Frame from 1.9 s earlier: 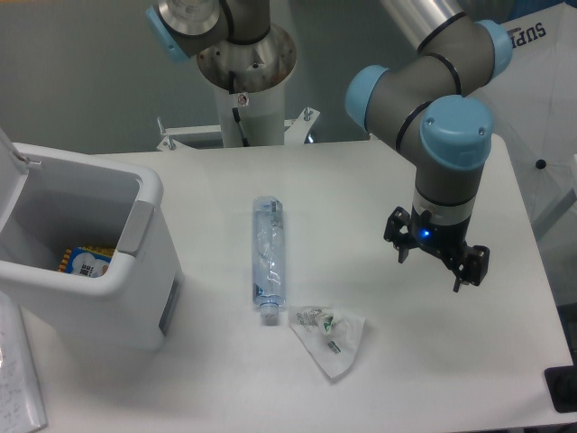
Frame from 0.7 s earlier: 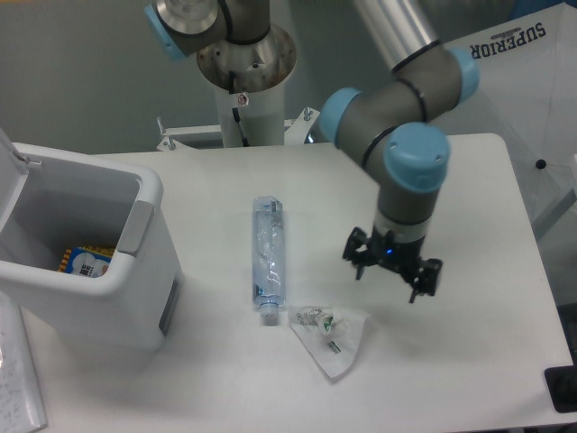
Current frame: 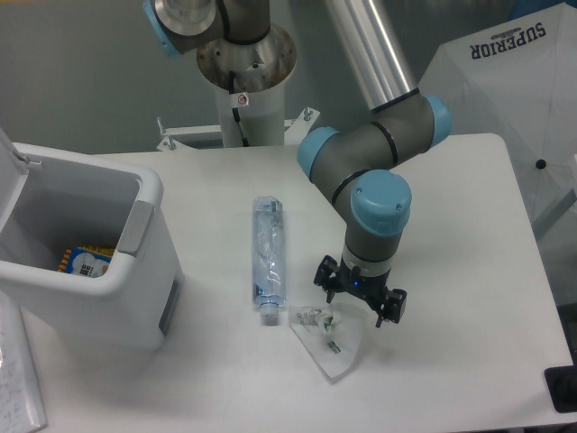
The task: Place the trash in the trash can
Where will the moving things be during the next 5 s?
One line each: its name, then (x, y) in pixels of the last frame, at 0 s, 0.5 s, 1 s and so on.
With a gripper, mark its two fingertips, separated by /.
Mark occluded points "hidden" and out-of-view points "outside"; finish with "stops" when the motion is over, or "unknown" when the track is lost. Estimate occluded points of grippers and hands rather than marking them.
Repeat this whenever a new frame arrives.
crumpled white plastic wrapper: (329, 338) (329, 338) (324, 343) (318, 347) (331, 359) (342, 367) (335, 358) (303, 327) (197, 256) (87, 209) hidden
gripper: (378, 322)/(332, 300) (373, 323)/(328, 300) (359, 321)/(317, 297) (347, 311)/(347, 311) (350, 315)/(350, 315) (350, 323)/(350, 323) (337, 315)/(337, 315) (291, 279)/(291, 279) (204, 215)/(204, 215) (117, 175)/(117, 175) (109, 179)/(75, 147)

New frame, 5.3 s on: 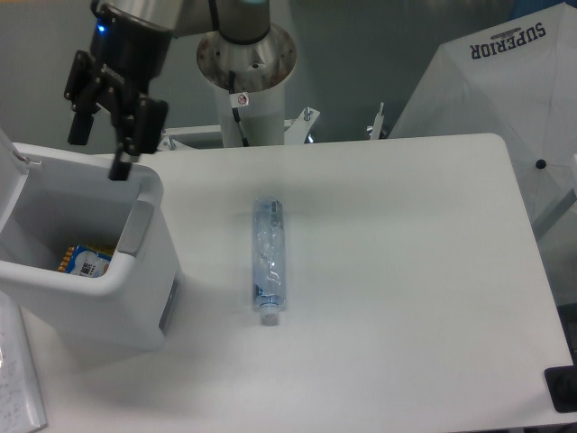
clear plastic bottle: (269, 259) (269, 259) (269, 259) (269, 259) (269, 259) hidden hidden hidden hidden hidden (273, 286)
gripper: (110, 176)/(71, 141) (229, 243)/(171, 212) (315, 307)/(255, 287) (325, 307)/(272, 294) (309, 320)/(258, 312) (298, 316)/(250, 308) (285, 314)/(248, 309) (276, 307)/(260, 305) (273, 307)/(266, 306) (287, 317)/(286, 317) (272, 333)/(271, 333)

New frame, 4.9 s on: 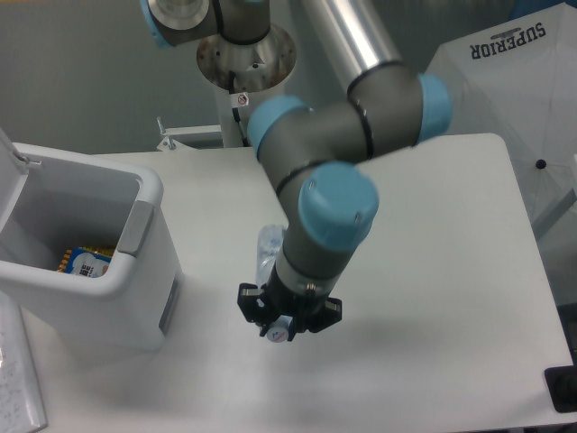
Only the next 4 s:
clear plastic bottle: (274, 281) (243, 301) (165, 270) (99, 234) (80, 224) (60, 214) hidden hidden hidden
gripper: (276, 331)/(275, 330) (248, 353)/(246, 352) (151, 268)/(149, 267) (19, 187)/(18, 185) outside (10, 195)/(4, 188) (46, 219)/(9, 171) (126, 239)/(72, 188) (360, 309)/(294, 275)

